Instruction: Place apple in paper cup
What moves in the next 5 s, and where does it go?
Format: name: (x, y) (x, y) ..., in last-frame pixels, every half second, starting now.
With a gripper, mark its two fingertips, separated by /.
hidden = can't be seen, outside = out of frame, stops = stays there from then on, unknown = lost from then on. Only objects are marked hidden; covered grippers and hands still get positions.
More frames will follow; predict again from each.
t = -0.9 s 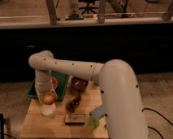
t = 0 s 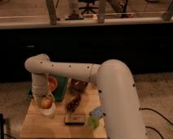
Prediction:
red-yellow apple: (46, 103) (45, 103) (44, 103) (47, 107) (49, 110) stops
robot's right gripper: (43, 108)/(42, 109) (48, 107)/(37, 111) (54, 104)/(32, 112) (54, 103)/(32, 111) (53, 104)/(31, 112) (53, 103)/(31, 112) (53, 103)/(31, 112) stops

